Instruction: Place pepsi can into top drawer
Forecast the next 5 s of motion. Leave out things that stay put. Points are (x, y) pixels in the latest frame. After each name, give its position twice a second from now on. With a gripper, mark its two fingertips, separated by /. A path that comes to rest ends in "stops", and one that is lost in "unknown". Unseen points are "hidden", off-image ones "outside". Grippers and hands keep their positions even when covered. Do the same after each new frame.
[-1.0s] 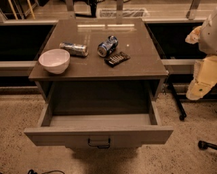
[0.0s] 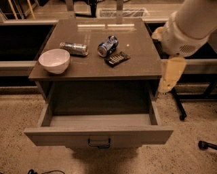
blue pepsi can: (108, 46) (109, 47) (108, 46) (108, 46) (108, 46) (109, 46) (109, 47) (109, 47) (110, 47) (112, 46) (121, 42)
robot gripper with yellow fingers: (152, 37)/(161, 91) (144, 38)/(161, 92) (131, 33)/(157, 79) (115, 28)/(151, 64) (111, 26)/(149, 59) (110, 26)/(148, 53) (104, 28)/(142, 45) (99, 36)/(132, 48) (101, 47)/(119, 51) (104, 45)/(120, 50) (113, 41)/(126, 48)

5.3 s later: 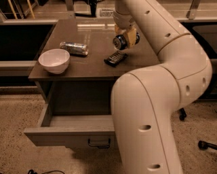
blue pepsi can: (126, 40) (130, 52) (130, 56) (125, 62) (120, 70) (120, 81) (126, 98) (125, 99) (123, 101) (121, 104) (118, 106)
robot gripper with yellow fingers: (119, 38)/(131, 47) (124, 48)/(133, 60) (124, 53)/(132, 65) (120, 57)/(127, 71) (116, 65)/(121, 82) (116, 75)/(120, 91) (122, 92)/(126, 108) (122, 94)/(123, 108) (120, 95)/(121, 109) (118, 96)/(118, 110) (116, 97)/(116, 111)

